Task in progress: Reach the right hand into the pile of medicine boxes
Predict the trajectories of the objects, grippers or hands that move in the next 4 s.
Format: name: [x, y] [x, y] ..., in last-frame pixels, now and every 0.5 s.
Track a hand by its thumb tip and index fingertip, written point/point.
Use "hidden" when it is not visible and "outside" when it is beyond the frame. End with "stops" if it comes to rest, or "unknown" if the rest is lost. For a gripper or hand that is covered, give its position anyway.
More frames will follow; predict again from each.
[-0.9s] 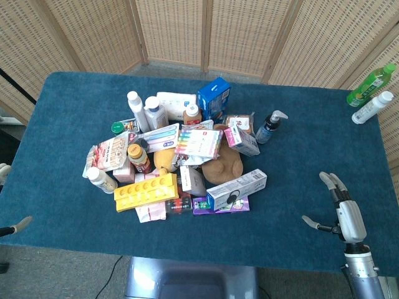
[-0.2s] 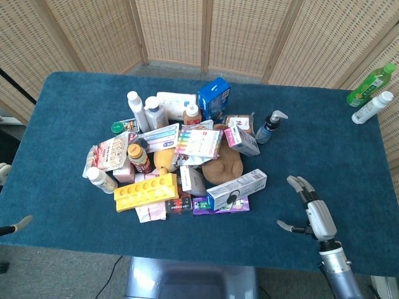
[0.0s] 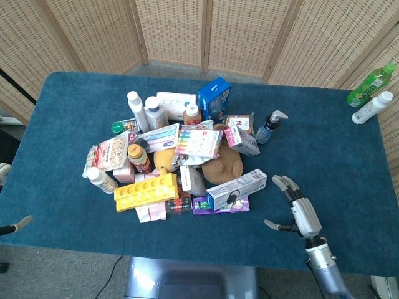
white and blue Oreo box: [236, 189] [236, 189] [236, 189] [236, 189] [236, 189] [237, 187] [239, 183] [237, 175] [235, 170]
pink and white box: [241, 141] [241, 141] [241, 141] [241, 141] [241, 140] [243, 148] [244, 154] [244, 152] [243, 149]
pack of colored markers: [199, 143] [199, 143] [199, 143] [199, 143] [199, 142] [199, 142] [199, 141] [200, 135] [201, 130]
right robot hand: [264, 221]/[272, 178] [244, 219]/[251, 178] [235, 217]/[243, 176] [227, 212]/[235, 172] [221, 208]/[230, 168] [221, 204]/[230, 169] [225, 199]/[237, 169] [227, 191]/[244, 158] [225, 185]/[244, 148]

